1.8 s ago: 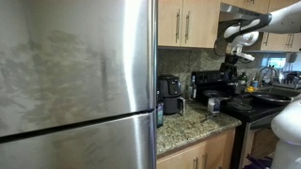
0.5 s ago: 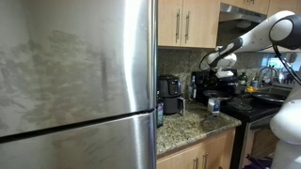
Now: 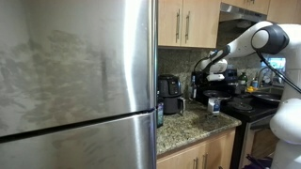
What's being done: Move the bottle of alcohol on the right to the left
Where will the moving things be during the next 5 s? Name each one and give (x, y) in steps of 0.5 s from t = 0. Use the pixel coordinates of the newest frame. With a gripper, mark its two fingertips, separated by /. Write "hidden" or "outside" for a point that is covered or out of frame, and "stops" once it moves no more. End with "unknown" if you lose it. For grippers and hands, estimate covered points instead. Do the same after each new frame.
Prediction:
clear glass wine bottle with white label: (192, 90) (192, 90) (192, 90) (192, 90) (192, 90) (192, 90) (193, 90) (196, 91) (199, 91) (202, 93) (203, 97)
black robot gripper: (198, 85)/(206, 87) (194, 83)/(202, 85) (192, 81)/(200, 83) (192, 80)/(199, 82) (190, 78)/(198, 79) (191, 78)/(196, 79) (192, 78)/(195, 79) (194, 78)/(197, 78) (196, 78)/(199, 78) (199, 79)/(201, 79) (200, 80)/(202, 81)

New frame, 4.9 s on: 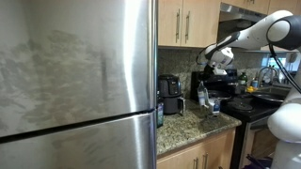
clear glass wine bottle with white label: (203, 97) (201, 99) (195, 103) (189, 108) (185, 107) (181, 106) (175, 105) (168, 106) stops
black robot gripper: (200, 80)/(203, 81) (198, 81)/(200, 82) (192, 84)/(195, 85) (187, 86)/(190, 88) (184, 87)/(186, 88) (181, 87)/(184, 89) (175, 87)/(178, 88) (169, 86)/(171, 88) (166, 86)/(170, 89) (165, 86)/(170, 89) (167, 86)/(173, 89)

